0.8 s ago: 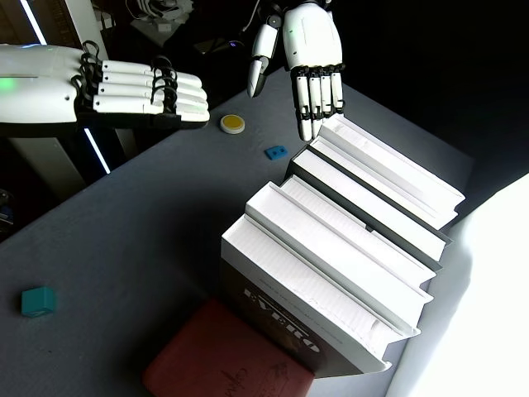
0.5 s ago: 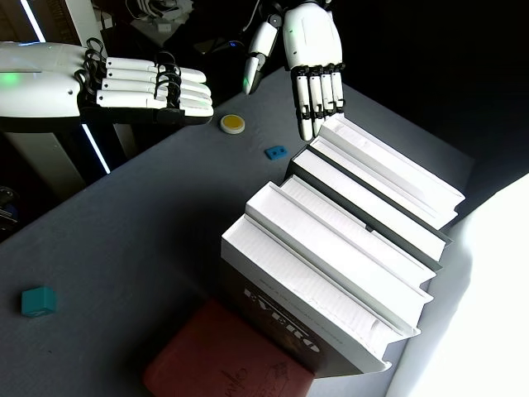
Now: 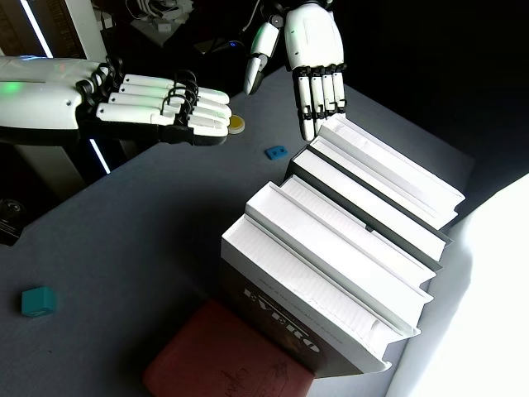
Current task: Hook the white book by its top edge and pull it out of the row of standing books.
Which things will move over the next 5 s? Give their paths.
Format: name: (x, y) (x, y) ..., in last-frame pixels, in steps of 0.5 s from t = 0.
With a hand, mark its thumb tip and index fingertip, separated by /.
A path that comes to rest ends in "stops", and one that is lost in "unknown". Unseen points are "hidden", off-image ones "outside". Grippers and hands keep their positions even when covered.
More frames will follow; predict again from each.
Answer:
white hardcover book: (317, 276) (317, 276) (317, 276) (317, 276) (315, 275) (303, 266) (290, 258) (275, 248) (262, 242) (258, 248) (255, 254)
left robot hand: (147, 108)/(228, 100) (165, 109)/(255, 102) (181, 144)/(278, 145) (197, 174)/(298, 182) (202, 181)/(296, 189) (178, 169)/(270, 180) (155, 156)/(244, 171) (133, 142)/(219, 159) (121, 137)/(199, 156) (117, 150)/(186, 170) (114, 162)/(172, 185)

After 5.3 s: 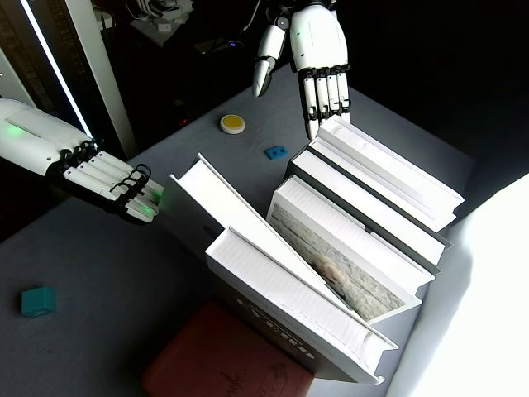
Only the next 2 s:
white hardcover book: (253, 258) (249, 263) (247, 266) stops
left robot hand: (112, 170)/(164, 194) (123, 184)/(167, 210) (127, 192)/(166, 220) (118, 194)/(161, 219) (106, 159)/(156, 179)

